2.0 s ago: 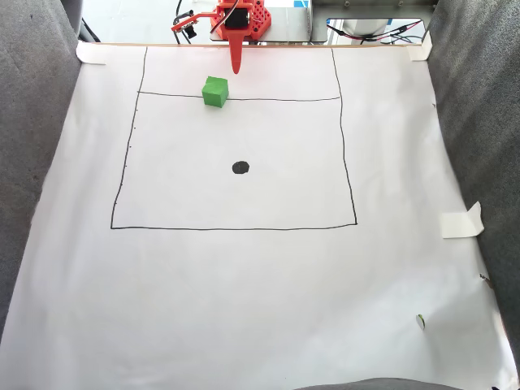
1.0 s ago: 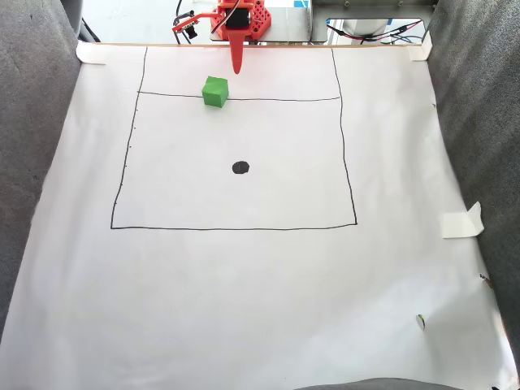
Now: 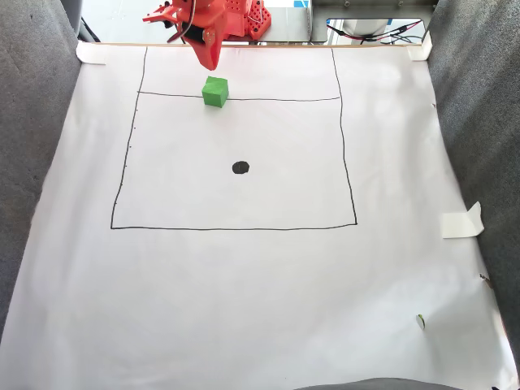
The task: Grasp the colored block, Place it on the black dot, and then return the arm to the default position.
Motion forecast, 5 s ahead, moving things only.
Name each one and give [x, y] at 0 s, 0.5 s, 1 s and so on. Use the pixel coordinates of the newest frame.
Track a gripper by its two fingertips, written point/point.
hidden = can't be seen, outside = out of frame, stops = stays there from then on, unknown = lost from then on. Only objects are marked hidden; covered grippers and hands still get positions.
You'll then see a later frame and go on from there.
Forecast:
green cube block: [215, 92] [215, 92] [215, 92] [215, 92] [215, 92] [215, 92] [215, 92] [215, 92] [218, 85] [216, 81] [227, 82]
gripper: [213, 69]/[213, 69] [216, 56]/[215, 56] [217, 56]/[205, 76] [219, 52]/[205, 85] [219, 60]/[206, 94] [220, 63]/[207, 97] [221, 64]/[211, 94] [220, 67]/[210, 93] [221, 68]/[215, 84] [219, 69]/[215, 77] [227, 68]/[223, 77]

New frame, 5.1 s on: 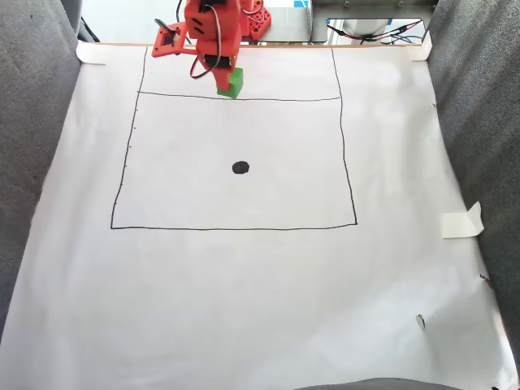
green cube block: [230, 83] [252, 104] [253, 124] [239, 140] [236, 148] [236, 154] [237, 158] stops
gripper: [230, 68]/[227, 77] [251, 91]/[247, 100] [251, 114]/[246, 122] [241, 133]/[234, 140] [236, 139]/[229, 146] [236, 141]/[229, 148] [238, 149]/[232, 156] [244, 149]/[238, 156] [241, 149]/[235, 156] [240, 149]/[235, 156] [240, 149]/[229, 162]

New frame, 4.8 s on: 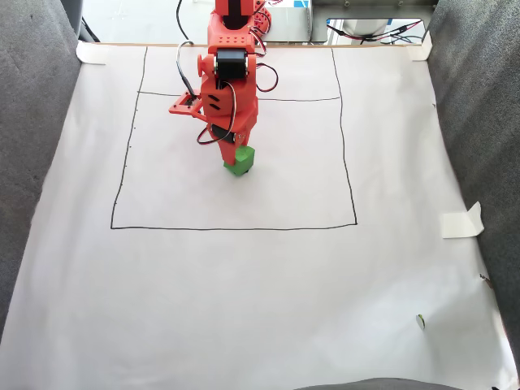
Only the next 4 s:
gripper: [240, 149]/[234, 156] [239, 148]/[217, 173] [251, 127]/[232, 157] [246, 72]/[241, 78] [245, 47]/[245, 47] [241, 37]/[241, 37] [236, 65]/[236, 65] [232, 87]/[232, 87] [238, 86]/[238, 86]

